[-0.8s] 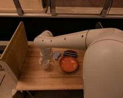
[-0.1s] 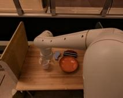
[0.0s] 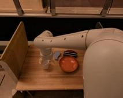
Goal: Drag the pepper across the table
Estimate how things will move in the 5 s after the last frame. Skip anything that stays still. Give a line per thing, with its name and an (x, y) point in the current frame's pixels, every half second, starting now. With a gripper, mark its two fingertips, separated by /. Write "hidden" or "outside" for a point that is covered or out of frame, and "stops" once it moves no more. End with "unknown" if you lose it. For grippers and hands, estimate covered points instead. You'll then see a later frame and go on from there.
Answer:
robot's right gripper: (42, 65)/(54, 63) (42, 65)/(54, 63) (42, 65)/(54, 63) (43, 64)/(55, 62) (51, 60)/(61, 54) (63, 53)/(70, 44) (67, 47)/(72, 38) (67, 47)/(71, 38) (70, 46)/(73, 37) (71, 48)/(74, 40) (71, 48)/(73, 40)

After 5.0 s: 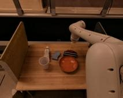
dark red pepper: (71, 52) (71, 52) (71, 52) (71, 52) (71, 52) (71, 51) (71, 51) (72, 51) (72, 52) (78, 51) (84, 49)
robot's right gripper: (71, 48)/(73, 40) (72, 49)/(74, 41) (71, 51)/(73, 44) (71, 52)/(73, 45) (71, 52)/(73, 45) (70, 52)/(72, 46) (70, 52)/(71, 49) (70, 52)/(71, 51) (70, 52)/(71, 51) (74, 51)/(74, 51) (80, 51)/(80, 50)

